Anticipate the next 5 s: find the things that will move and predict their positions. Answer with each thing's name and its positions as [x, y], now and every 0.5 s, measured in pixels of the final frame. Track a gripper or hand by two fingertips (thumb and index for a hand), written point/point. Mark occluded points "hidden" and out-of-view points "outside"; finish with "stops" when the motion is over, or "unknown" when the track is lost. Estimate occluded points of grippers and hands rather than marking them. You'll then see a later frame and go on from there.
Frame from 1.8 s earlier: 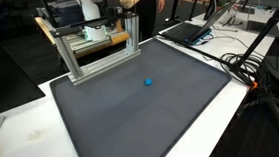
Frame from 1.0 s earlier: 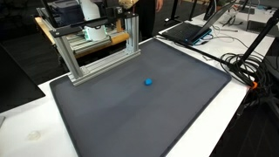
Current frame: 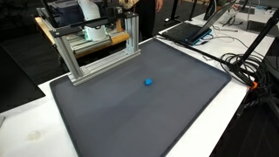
wooden roller: [119, 34] [119, 34] [119, 34] [119, 34] [119, 34] [119, 34] [120, 34] [122, 35] [125, 36] [135, 43] [147, 50]
human hand: [157, 7]/[158, 11] [157, 7]/[158, 11] [157, 7]/[158, 11] [157, 7]/[158, 11] [157, 7]/[158, 11] [157, 7]/[158, 11] [158, 7]/[158, 11] [158, 7]/[159, 11] [159, 7]/[159, 11] [160, 6]/[162, 10] [162, 5]/[164, 8]
gripper: [110, 2]/[126, 3] [110, 6]/[125, 6] [110, 8]/[125, 8] [110, 10]/[125, 10] [110, 12]/[124, 11] [109, 13]/[124, 12] [111, 15]/[121, 14] [113, 14]/[121, 14] [118, 16]/[126, 15] [128, 20]/[136, 19] [143, 31]/[151, 29]

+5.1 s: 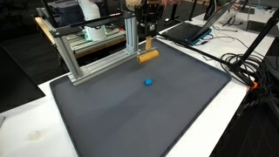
wooden roller: [148, 51] [149, 57] [149, 62] [149, 67] [149, 70] [149, 72] [149, 74] [148, 74] [146, 73] stops
gripper: [145, 33]/[153, 31] [146, 35]/[153, 34] [142, 44]/[150, 43] [147, 51]/[155, 49] [147, 58]/[156, 56] [146, 58]/[155, 57] [146, 58]/[155, 56] [145, 59]/[154, 57] [144, 59]/[152, 58] [143, 60]/[152, 58] [145, 58]/[154, 57]

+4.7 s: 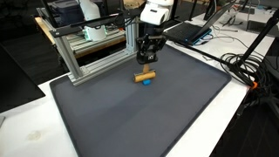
gripper: [143, 59]/[152, 58] [146, 57]/[155, 56] [145, 59]/[154, 58] [146, 60]/[154, 58] [146, 60]/[154, 59] [146, 61]/[155, 60] [147, 62]/[156, 61] [148, 63]/[156, 62] [146, 63]/[155, 62] [145, 62]/[154, 61] [144, 61]/[152, 59]

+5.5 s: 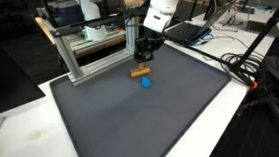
wooden roller: [141, 70] [143, 61] [143, 58] [144, 60] [145, 65] [147, 68] [147, 72] [147, 75] stops
gripper: [140, 58]/[148, 57] [143, 50]/[150, 48] [145, 39]/[149, 35] [148, 48]/[149, 42] [149, 49]/[149, 43] [149, 53]/[149, 47] [152, 58]/[150, 53] [152, 63]/[150, 57] [152, 64]/[149, 58] [153, 64]/[151, 58] [154, 63]/[151, 58]

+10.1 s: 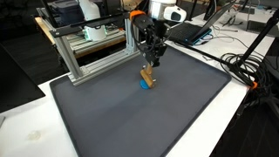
wooden roller: [148, 75] [146, 76] [145, 77] [143, 78] [142, 76] [142, 74] [141, 72] [144, 72] [147, 73] [149, 74] [149, 79]
gripper: [154, 62]/[150, 57] [152, 63]/[148, 58] [150, 64]/[146, 58] [149, 64]/[144, 59] [144, 67]/[140, 62] [140, 67]/[138, 61] [144, 51]/[146, 46] [148, 50]/[153, 46] [150, 54]/[157, 51] [148, 59]/[155, 56] [148, 65]/[154, 62]

